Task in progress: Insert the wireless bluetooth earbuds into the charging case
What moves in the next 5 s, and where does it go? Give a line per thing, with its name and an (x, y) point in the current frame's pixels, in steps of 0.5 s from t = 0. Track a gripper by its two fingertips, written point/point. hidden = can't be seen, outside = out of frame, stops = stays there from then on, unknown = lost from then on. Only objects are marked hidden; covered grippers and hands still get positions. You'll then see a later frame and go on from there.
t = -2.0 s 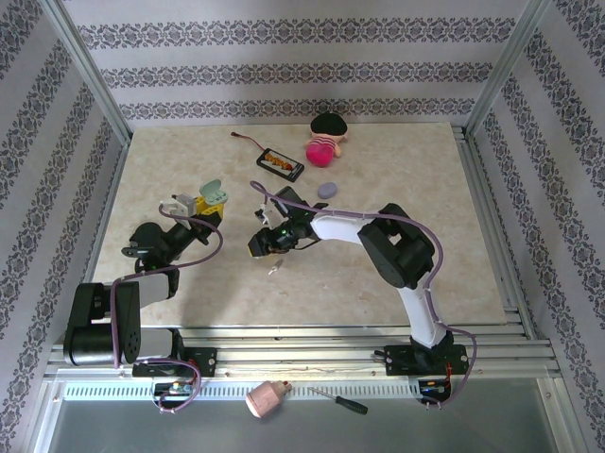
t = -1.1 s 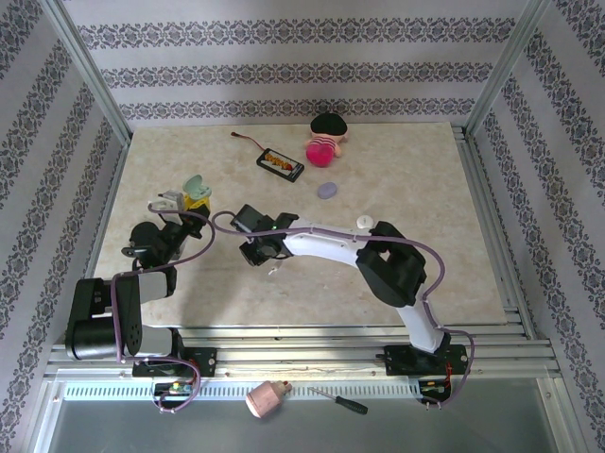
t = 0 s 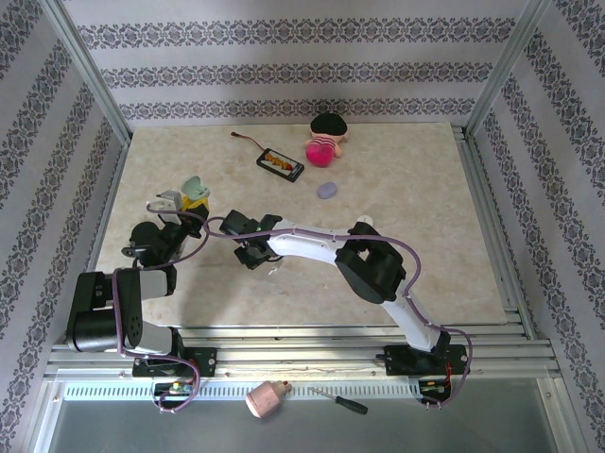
mint green charging case: (195, 189) (196, 188) (214, 192) (237, 197) (254, 201) stops
robot's left gripper: (195, 197)/(203, 199) (196, 196)/(204, 199) (213, 197)/(220, 202) (247, 205)/(253, 213) (253, 207)/(258, 216) (252, 207)/(258, 215) (252, 207)/(258, 215) (251, 204)/(257, 212) (249, 204)/(256, 213) (248, 205)/(255, 213) (253, 200)/(259, 208)
robot's right gripper: (252, 258)/(258, 254) (255, 256)/(259, 253) (275, 224)/(279, 223) (255, 203)/(258, 202) (249, 207)/(252, 206) (246, 207)/(250, 205) (247, 207)/(254, 205) (251, 209)/(260, 204) (254, 188)/(278, 182) (256, 195)/(278, 192) (255, 203)/(267, 209)

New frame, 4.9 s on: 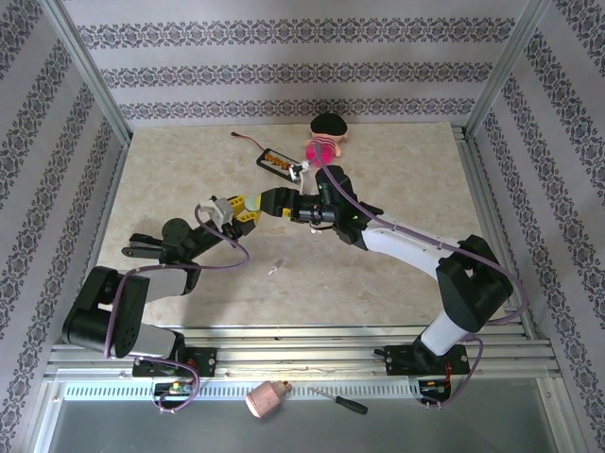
mint green charging case: (253, 203) (255, 203) (266, 204) hidden hidden hidden (291, 206) stops
robot's left gripper: (252, 201)/(258, 209) (255, 200)/(261, 208) (254, 198)/(265, 213) (239, 200)/(262, 228) (236, 209)/(259, 236) (248, 217)/(268, 245) (270, 225)/(286, 256) (274, 224)/(290, 254) (275, 224)/(290, 254) (274, 223)/(290, 252) (267, 214)/(290, 228)
robot's right gripper: (257, 202)/(272, 207) (257, 199)/(261, 206) (260, 200)/(261, 204) (284, 206)/(287, 209) (283, 202)/(288, 204) (295, 203)/(312, 207) (344, 209)/(374, 206) (361, 218)/(385, 217) (358, 221)/(378, 221) (358, 224)/(373, 223) (329, 232)/(340, 222)

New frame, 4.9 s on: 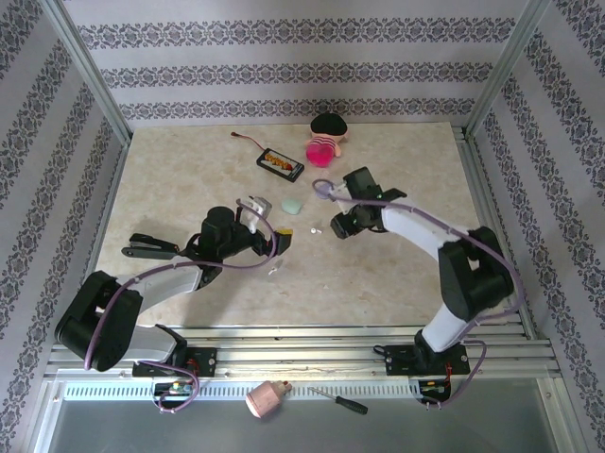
white charging case: hidden (309, 233) (303, 236) (303, 235) (306, 232) (305, 231) (305, 232) (303, 234) (298, 243) stops
robot's left gripper: (267, 212)/(290, 231) (272, 231)/(289, 231) (295, 239)/(302, 238) (304, 235)/(306, 235) (302, 224)/(304, 228) (303, 228)/(304, 232) (304, 231)/(304, 235) (303, 230)/(304, 241) (297, 237)/(300, 253) (299, 240)/(301, 253) (301, 245)/(301, 251)
robot's right gripper: (338, 228)/(350, 220) (308, 241)/(314, 228) (301, 247)/(304, 234) (302, 248)/(307, 230) (311, 242)/(316, 224) (312, 236)/(313, 225) (306, 238)/(307, 227) (307, 238)/(307, 235) (303, 246)/(303, 242) stops

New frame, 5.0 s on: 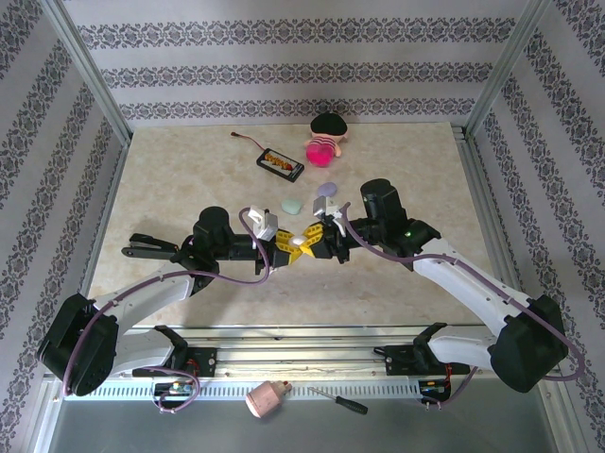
white charging case: (298, 243) (296, 243) (296, 245) (293, 248) (292, 248) (292, 246) (276, 233) (254, 223) stops
robot's left gripper: (301, 245)/(301, 250) (298, 245)/(299, 251) (297, 247)/(298, 253) (293, 250)/(294, 256) (295, 249)/(296, 255) (296, 248)/(296, 254) (278, 240)/(280, 245) (252, 225)/(255, 228) stops
robot's right gripper: (301, 246)/(301, 243) (300, 239)/(305, 223) (302, 235)/(308, 213) (305, 227)/(318, 206) (297, 242)/(300, 233) (298, 245)/(302, 231) (315, 227)/(326, 216) (312, 223)/(324, 218) (308, 228)/(318, 220) stops

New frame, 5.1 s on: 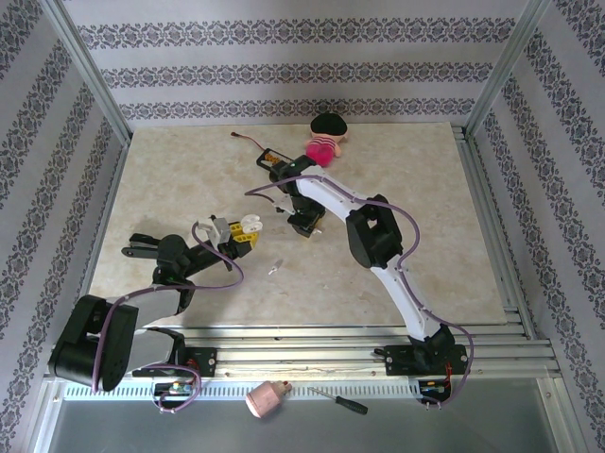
robot's right gripper: (310, 233)/(316, 225) (312, 234)/(316, 228) (313, 234)/(317, 229) (316, 216)/(323, 210) (305, 215)/(316, 209) (305, 225)/(317, 219) (307, 229)/(318, 224) (314, 227)/(325, 221) (320, 222)/(332, 216) (308, 219)/(319, 212) (309, 222)/(317, 216)

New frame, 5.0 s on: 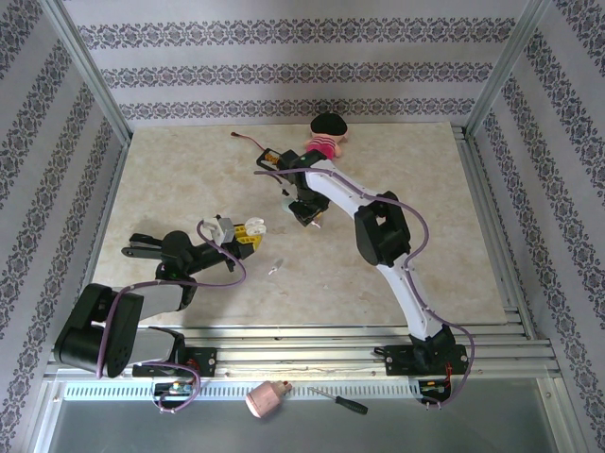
white charging case: (254, 226) (255, 228) (256, 228) (256, 227) (257, 218) (258, 214) (256, 213) stops
robot's left gripper: (257, 231)/(259, 235) (258, 232)/(260, 237) (258, 233)/(260, 237) (258, 231)/(261, 235) (261, 221)/(263, 226) (260, 216)/(263, 220) (260, 216)/(263, 220) stops
robot's right gripper: (309, 222)/(317, 216) (312, 225)/(319, 220) (313, 225)/(317, 222) (309, 211)/(314, 208) (285, 193)/(289, 191) (263, 206)/(267, 204) (259, 208)/(262, 206) (256, 207)/(259, 205) (255, 208)/(259, 206) (253, 209)/(261, 204) (258, 210)/(273, 202)

